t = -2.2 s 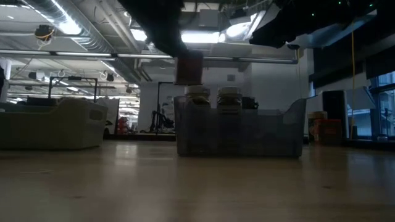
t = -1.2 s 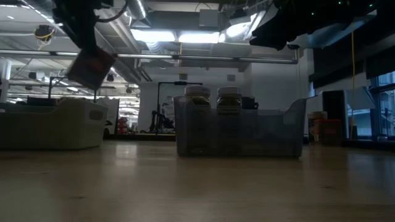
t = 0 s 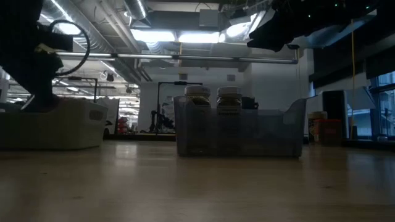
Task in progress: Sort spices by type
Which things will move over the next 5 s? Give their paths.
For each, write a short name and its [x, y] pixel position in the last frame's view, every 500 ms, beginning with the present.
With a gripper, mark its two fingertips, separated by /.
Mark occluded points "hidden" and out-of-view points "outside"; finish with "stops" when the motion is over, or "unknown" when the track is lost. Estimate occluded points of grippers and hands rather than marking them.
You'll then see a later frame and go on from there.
red and white spice tin: [42, 112] [45, 118] [45, 120] stops
robot's left gripper: [44, 100]/[51, 105] [45, 104]/[53, 110] [71, 75]/[78, 76] [131, 50]/[138, 45] [163, 47]/[169, 42] [168, 22]/[174, 18] [166, 19]/[171, 17] [166, 25]/[170, 25] stops
robot's right gripper: [248, 37]/[247, 46] [249, 38]/[247, 47] [249, 38]/[247, 47] [248, 40]/[247, 49] [240, 61]/[244, 65] [252, 53]/[258, 57] [274, 68]/[286, 70] [300, 93]/[313, 90] [310, 102]/[320, 99] [320, 107]/[321, 107] [325, 113]/[326, 112]

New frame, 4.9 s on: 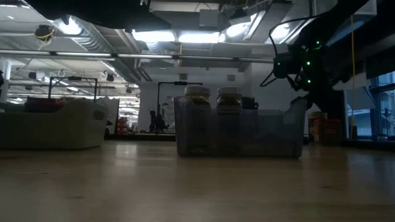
red and white spice tin: [328, 132] [328, 132] [322, 132] [305, 131] [297, 132] stops
robot's right gripper: [325, 112]/[325, 112] [326, 119]/[326, 119] [317, 121]/[318, 120] [300, 118]/[301, 118] [296, 102]/[297, 101] [298, 84]/[299, 84] [295, 102]/[295, 102] [291, 104]/[295, 103] [290, 105]/[299, 103] [297, 112]/[298, 108] [298, 124]/[299, 117]

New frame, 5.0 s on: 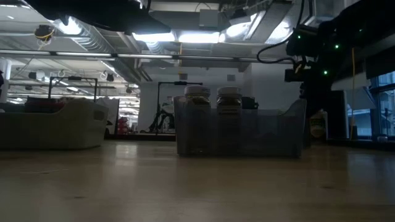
red and white spice tin: [297, 132] [297, 132] [282, 114] [266, 96] [251, 80] [237, 71] [223, 62] [211, 54] [209, 55] [208, 55] [196, 52]
robot's left gripper: [166, 29]/[170, 30] [166, 29]/[170, 30] [166, 29]/[170, 30] [166, 29]/[170, 28] [166, 30]/[171, 28] [172, 24]/[173, 20] [189, 35]/[191, 29] [209, 45]/[210, 39] [214, 46]/[216, 41] [214, 47]/[215, 43] [201, 43]/[203, 41]
robot's right gripper: [298, 124]/[299, 117] [298, 135]/[299, 127] [296, 136]/[297, 133] [275, 116]/[277, 115] [246, 77]/[248, 79] [229, 49]/[230, 55] [211, 60]/[213, 64] [209, 58]/[211, 62] [206, 59]/[208, 64] [205, 58]/[208, 64] [232, 58]/[232, 64]

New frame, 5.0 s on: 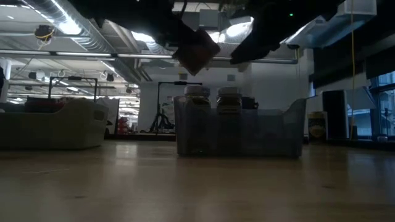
red and white spice tin: [45, 121] [45, 121] [45, 121] [45, 121] [44, 121] [40, 121] [35, 121] [34, 121] stops
red and white spice tin: [196, 52] [155, 58] [114, 64] [86, 74] [79, 89] [77, 102] [73, 111] [71, 112] [68, 122] stops
robot's left gripper: [201, 43]/[203, 41] [163, 35]/[165, 33] [118, 54]/[118, 53] [95, 70]/[97, 71] [87, 82]/[91, 81] [86, 92]/[90, 92] [82, 101]/[86, 102] [82, 104]/[85, 105] [82, 103]/[85, 106] [95, 73]/[94, 77] [125, 46]/[125, 45]
robot's right gripper: [232, 58]/[232, 64] [235, 61]/[235, 67] [235, 61]/[234, 67] [235, 61]/[235, 67] [235, 61]/[235, 67] [235, 61]/[235, 67] [232, 79]/[231, 82] [231, 80]/[231, 82] [229, 78]/[229, 81] stops

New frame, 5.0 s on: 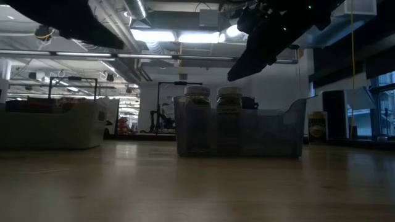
spice jar with white lid: hidden hidden hidden hidden hidden hidden hidden hidden hidden [238, 96] [242, 80]
robot's left gripper: [125, 46]/[125, 45] [160, 57]/[159, 52] [170, 75]/[168, 72] [161, 86]/[160, 85] [161, 86]/[159, 85] [161, 87]/[159, 86] stops
robot's right gripper: [229, 77]/[229, 81] [229, 82]/[235, 83] [234, 91]/[241, 91] [228, 94]/[235, 94] [221, 101]/[228, 101] [220, 113]/[228, 112] [219, 113]/[227, 112] [220, 122]/[226, 121] [220, 120]/[225, 119] [227, 102]/[232, 101] [236, 75]/[240, 76]

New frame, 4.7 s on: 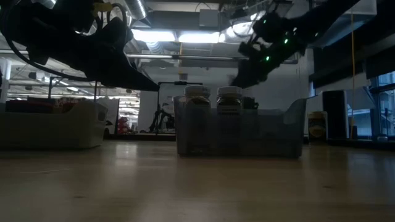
spice jar with white lid: [238, 96] [245, 70] [258, 53] [262, 67] [260, 88] [260, 102] [260, 114] [262, 120] stops
robot's right gripper: [229, 89]/[234, 90] [239, 62]/[242, 65] [252, 41]/[250, 50] [255, 53]/[251, 61] [251, 83]/[249, 86] [252, 92]/[250, 94] [253, 103]/[251, 104] [255, 108]/[254, 109] [254, 107]/[253, 109] [252, 90]/[250, 93] [238, 64]/[245, 59]

